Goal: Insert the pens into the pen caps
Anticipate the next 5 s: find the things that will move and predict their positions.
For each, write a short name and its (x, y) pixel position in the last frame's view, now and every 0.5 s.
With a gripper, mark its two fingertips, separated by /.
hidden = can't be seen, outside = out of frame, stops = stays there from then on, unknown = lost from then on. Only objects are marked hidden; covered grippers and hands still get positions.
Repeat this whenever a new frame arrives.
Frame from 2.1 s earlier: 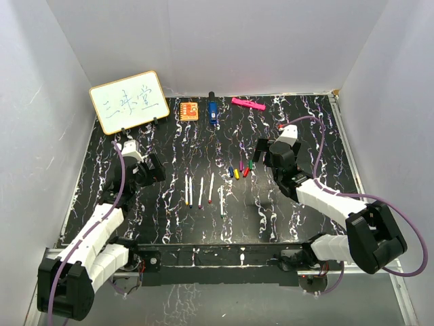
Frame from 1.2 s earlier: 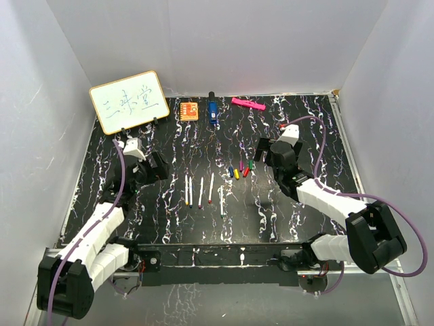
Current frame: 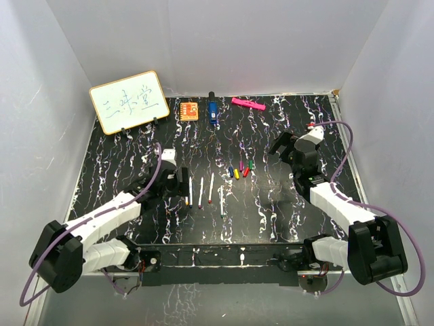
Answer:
white pen with yellow end: (186, 190) (186, 190) (186, 190) (186, 190) (186, 190) (182, 190) (181, 190) (181, 190) (181, 190) (179, 189) (178, 185)
robot's left gripper: (169, 185)/(188, 186) (165, 179)/(186, 179) (172, 182)/(185, 182) (174, 187)/(186, 186) (176, 188)/(187, 188) (175, 191)/(184, 191) (175, 194)/(182, 195) (176, 194)/(182, 195) (176, 191)/(182, 192) (179, 190)/(180, 190) (179, 190)/(180, 190)
robot's right gripper: (272, 141)/(291, 148) (270, 141)/(289, 148) (270, 141)/(289, 147) (271, 142)/(289, 148) (271, 142)/(289, 148) (272, 143)/(286, 148) (273, 142)/(281, 145) (266, 138)/(279, 146) (265, 139)/(278, 146) (266, 140)/(280, 146) (257, 144)/(274, 147)

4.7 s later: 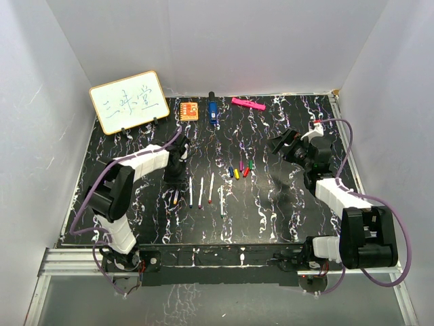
white pen with yellow end: (178, 189) (177, 182) (178, 175) (183, 178) (186, 180) (186, 181) (186, 181) (187, 182) (187, 182) (186, 182) (193, 183)
yellow pen cap: (236, 174) (236, 174) hidden hidden hidden hidden hidden hidden hidden hidden (226, 147)
robot's left gripper: (179, 190)/(179, 190) (179, 188)/(179, 188) (180, 176)/(180, 176) (186, 179)/(186, 179) (187, 180)/(188, 180) (187, 182)/(188, 182) (188, 182)/(188, 182) (188, 182)/(189, 182) (189, 182)/(189, 182) (188, 182)/(188, 182) (193, 183)/(193, 183)
robot's right gripper: (266, 141)/(280, 147) (243, 150)/(262, 149) (236, 168)/(245, 166) (237, 168)/(241, 167) (234, 170)/(239, 169) (234, 172)/(238, 171) (235, 173)/(239, 172) (232, 173)/(237, 172) (234, 174)/(236, 173) (233, 172)/(234, 172) (230, 155)/(231, 155)

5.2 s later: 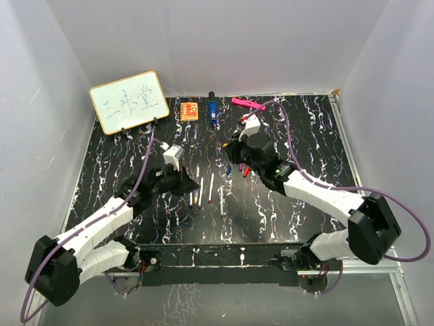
white pen with yellow end: (197, 183) (214, 182) (216, 179) (217, 179) (217, 179) (217, 178) (216, 176) (215, 175) (216, 173) (213, 171) (211, 169)
yellow pen cap: (226, 147) (216, 155) (216, 151) (216, 151) (216, 152) (215, 154) (214, 155) (213, 156) (212, 154) (208, 152) (206, 151)
robot's left gripper: (199, 185)/(199, 185) (215, 184)/(215, 184) (218, 182)/(218, 182) (218, 182)/(219, 182) (218, 181)/(218, 181) (218, 180)/(218, 180) (217, 178)/(217, 178) (215, 173)/(215, 173) (215, 171)/(216, 171) (213, 168)/(213, 168) (211, 166)/(211, 166)
robot's right gripper: (225, 147)/(226, 147) (216, 153)/(217, 153) (217, 149)/(218, 149) (217, 150)/(218, 149) (216, 151)/(217, 150) (215, 152)/(215, 152) (213, 155)/(214, 154) (212, 155)/(213, 155) (212, 154)/(212, 153) (209, 153)/(209, 152) (206, 153)/(206, 153)

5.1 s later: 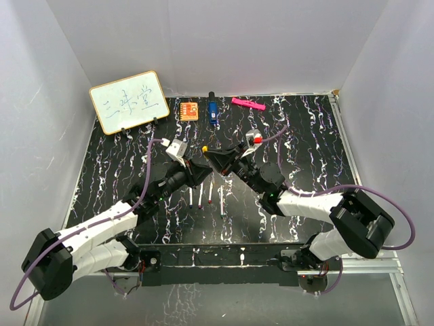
white pen with yellow end: (210, 168) (203, 167) (189, 170) (180, 159) (178, 146) (180, 147) (182, 147) (182, 147) hidden (182, 147) (182, 147)
yellow pen cap: (205, 151) (198, 150) (186, 156) (178, 144) (177, 132) (180, 136) (182, 137) (182, 137) hidden (182, 137) (182, 137)
robot's left gripper: (210, 166)/(210, 166) (203, 167)/(203, 167) (189, 171)/(190, 171) (176, 158)/(176, 158) (180, 144)/(180, 144) (179, 148)/(180, 148) (178, 148)/(182, 147) (172, 154)/(177, 153) (189, 174)/(195, 174) (188, 187)/(194, 187) (186, 194)/(192, 194)
robot's right gripper: (205, 153)/(206, 153) (200, 152)/(203, 150) (211, 132)/(232, 125) (226, 126)/(243, 124) (238, 132)/(238, 132) (241, 135)/(241, 135) (237, 137)/(246, 138) (237, 143)/(245, 144) (237, 146)/(245, 147) (236, 150)/(244, 151) (236, 150)/(244, 151)

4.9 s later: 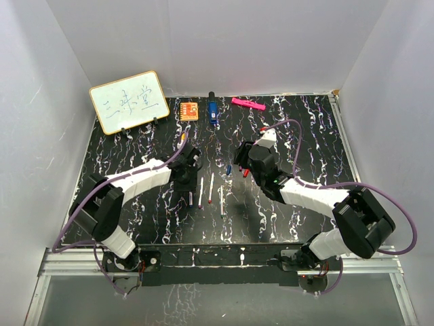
white pen with blue end: (191, 192) (186, 192) (189, 192) (189, 192) (189, 192) (189, 192) (190, 182) (187, 176) (185, 175) (186, 176) (192, 177)
robot's left gripper: (188, 191)/(194, 192) (185, 196)/(191, 196) (185, 194)/(191, 195) (188, 192)/(193, 193) (189, 193)/(190, 193) (189, 194)/(190, 194) (190, 184)/(190, 185) (187, 176)/(188, 177) stops
robot's right gripper: (236, 150)/(244, 151) (236, 150)/(244, 151) (236, 150)/(244, 151) (237, 153)/(246, 155) (239, 153)/(247, 154) (241, 155)/(249, 156) (233, 160)/(237, 160) (226, 165)/(230, 165) (228, 168)/(232, 168) (228, 168)/(230, 168) (228, 167)/(229, 167)

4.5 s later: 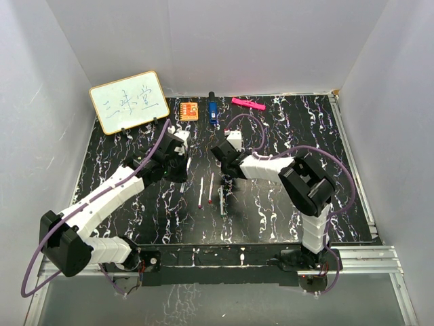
white pen with blue end: (186, 176) (193, 177) (199, 179) (213, 178) (220, 176) (219, 176) (219, 175) (219, 175) (220, 173) (219, 173) (217, 170)
blue pen cap: hidden hidden (232, 146) (226, 147) (223, 145) (222, 147) (222, 147) (221, 147) (219, 150) (218, 153) (215, 152)
robot's left gripper: (186, 177)/(186, 177) (187, 178)/(187, 178) (200, 179)/(200, 179) (216, 177)/(216, 177) (221, 177)/(222, 177) (220, 176)/(221, 177) (220, 176)/(221, 176) (221, 175)/(221, 175) (220, 173)/(221, 173) (219, 171)/(219, 171) (217, 167)/(218, 167)
robot's right gripper: (228, 168)/(229, 168) (228, 167)/(228, 167) (231, 142)/(232, 142) (226, 142)/(227, 142) (224, 142)/(225, 141) (223, 144)/(223, 144) (223, 144)/(223, 144) (222, 145)/(223, 145) (220, 147)/(220, 147) (218, 151)/(218, 151) (216, 150)/(217, 149)

